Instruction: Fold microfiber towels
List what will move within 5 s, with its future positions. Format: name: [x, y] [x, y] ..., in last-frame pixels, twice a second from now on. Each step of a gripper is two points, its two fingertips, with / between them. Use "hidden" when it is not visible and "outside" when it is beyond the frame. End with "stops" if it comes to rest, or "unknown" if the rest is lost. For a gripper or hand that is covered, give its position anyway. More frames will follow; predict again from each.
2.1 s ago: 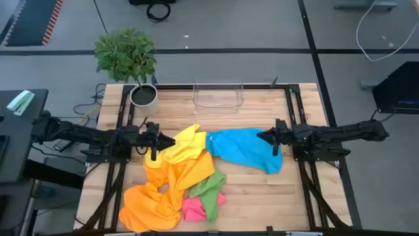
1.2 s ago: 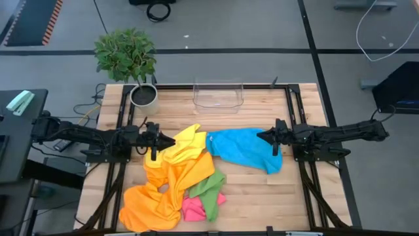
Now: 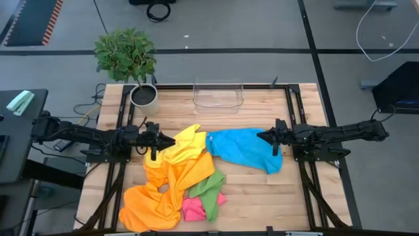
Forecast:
blue microfiber towel: [246, 149] [246, 149] [246, 149] [246, 149] [246, 149] [246, 149] [246, 149] [246, 149] [246, 149] [245, 142] [242, 125]
robot's left gripper: [176, 141]/[176, 144] [177, 138]/[177, 139] [189, 117]/[189, 118] [211, 128]/[211, 128] [224, 134]/[224, 136] [218, 131]/[219, 136] [217, 133]/[219, 138] [219, 136]/[220, 139] [220, 138]/[220, 138] [226, 128]/[226, 129] [225, 110]/[225, 110]
robot's right gripper: [256, 135]/[256, 134] [256, 135]/[256, 134] [256, 135]/[256, 134] [256, 137]/[256, 137] [259, 148]/[259, 148] [266, 157]/[267, 156] [265, 159]/[269, 155] [266, 165]/[270, 160] [269, 164]/[270, 163] [267, 150]/[268, 150] [273, 115]/[274, 115]

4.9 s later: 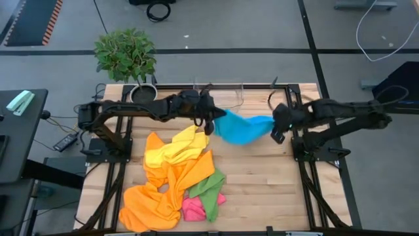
blue microfiber towel: [242, 128] [242, 114] [253, 137] [252, 139] [251, 140] [250, 142] [249, 142] [247, 142] stops
robot's left gripper: [226, 113]/[226, 113] [220, 105]/[221, 108] [222, 132]/[222, 140] [249, 127]/[248, 135] [255, 131]/[253, 139] [253, 136]/[253, 136] [233, 147]/[233, 147] [231, 145]/[231, 146] [230, 145]/[230, 146] [229, 139]/[229, 143] [220, 138]/[219, 147]
robot's right gripper: [273, 122]/[273, 122] [274, 115]/[274, 115] [274, 137]/[274, 137] [263, 138]/[263, 138] [255, 137]/[255, 137] [255, 137]/[255, 137] [267, 142]/[271, 138] [271, 150]/[279, 148] [268, 150]/[272, 150] [267, 152]/[267, 152] [270, 144]/[270, 144]

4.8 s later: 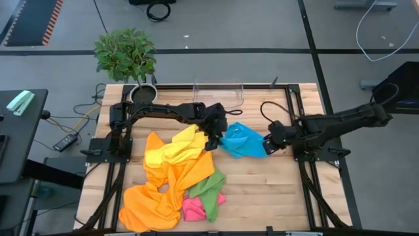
blue microfiber towel: [245, 142] [244, 141] [244, 140] [244, 140] [245, 140] [245, 140] [245, 140] [245, 140] [252, 117] [258, 99] [254, 112]
robot's left gripper: [222, 138]/[222, 145] [215, 138]/[213, 147] [232, 140]/[229, 147] [231, 140]/[228, 146] [231, 135]/[228, 142] [233, 137]/[230, 144] [233, 137]/[232, 141] [234, 139]/[234, 139] [233, 108]/[233, 108] [233, 82]/[233, 82] [230, 107]/[230, 107]
robot's right gripper: [267, 147]/[267, 147] [275, 142]/[275, 142] [275, 142]/[275, 142] [276, 142]/[276, 142] [276, 142]/[276, 142] [276, 142]/[276, 142] [276, 142]/[276, 142] [276, 142]/[276, 142] [281, 120]/[281, 120] [294, 76]/[294, 76] [289, 109]/[289, 109]

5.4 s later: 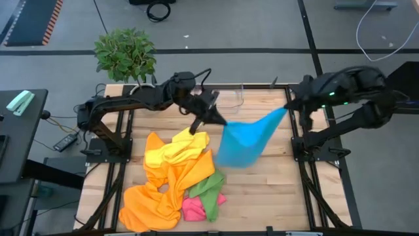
blue microfiber towel: [247, 138] [253, 118] [242, 146] [242, 153] [241, 148] [240, 145] [240, 145] [240, 144] [240, 144] [242, 145] [243, 147]
robot's left gripper: [227, 123]/[227, 123] [226, 125]/[226, 125] [222, 163]/[222, 163] [224, 166]/[224, 166] [218, 144]/[218, 144] [214, 134]/[214, 134] [213, 132]/[213, 132] [212, 131]/[215, 135] [219, 142]/[219, 142] [225, 150]/[225, 150] [232, 148]/[232, 148]
robot's right gripper: [283, 107]/[283, 107] [283, 107]/[283, 107] [282, 169]/[282, 169] [276, 163]/[276, 163] [265, 134]/[265, 134] [265, 127]/[265, 127] [263, 123]/[264, 123] [261, 131]/[266, 128] [262, 153]/[262, 153] [275, 154]/[275, 154] [253, 152]/[253, 152]

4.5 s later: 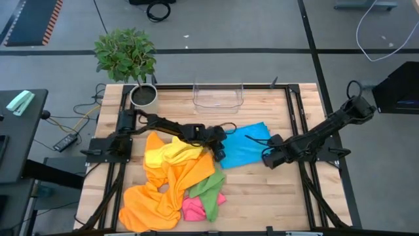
blue microfiber towel: [242, 145] [243, 147] [244, 149] [254, 156] [255, 158] [255, 158] [257, 165] [257, 169] stops
yellow microfiber towel: [179, 147] [179, 147] [179, 147] [179, 147] [179, 147] [179, 147] [173, 146] [169, 146] stops
green microfiber towel: [209, 191] [209, 191] [209, 191] [209, 191] [209, 191] [206, 195] [201, 188] [198, 184] stops
robot's left gripper: [225, 150]/[225, 150] [232, 148]/[232, 148] [218, 144]/[218, 145] [221, 144]/[221, 145] [221, 163]/[221, 163] [206, 174]/[206, 174] [186, 155]/[186, 155] [222, 173]/[222, 174] [240, 188]/[240, 188] [241, 185]/[241, 185] [239, 182]/[239, 182]
robot's right gripper: [275, 154]/[275, 154] [253, 152]/[253, 152] [235, 167]/[235, 167] [253, 177]/[253, 177] [249, 178]/[249, 178] [237, 172]/[237, 172] [247, 191]/[248, 191] [263, 200]/[263, 200] [268, 201]/[268, 201] stops

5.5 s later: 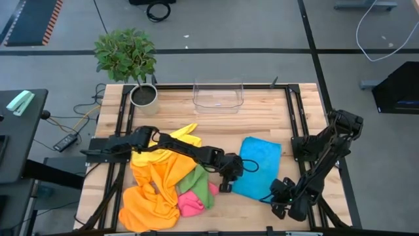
blue microfiber towel: [257, 169] [257, 169] [257, 169] [257, 169] [257, 170] [258, 170] [259, 171] [259, 172] [254, 178] [242, 189] [237, 191]
robot's left gripper: [237, 179]/[237, 179] [236, 186]/[235, 188] [238, 185]/[232, 192] [233, 191]/[229, 196] [234, 185]/[232, 188] [233, 184]/[231, 188] [231, 184]/[229, 188] [229, 186]/[229, 187] [232, 183]/[232, 183] [230, 190]/[230, 190] [221, 176]/[221, 176]
robot's right gripper: [272, 201]/[272, 201] [273, 203]/[274, 201] [272, 205]/[273, 199] [272, 205]/[273, 199] [273, 208]/[273, 202] [268, 206]/[268, 199] [267, 208]/[267, 203] [269, 206]/[269, 206] [270, 205]/[270, 205] [268, 196]/[268, 196] [256, 180]/[256, 180]

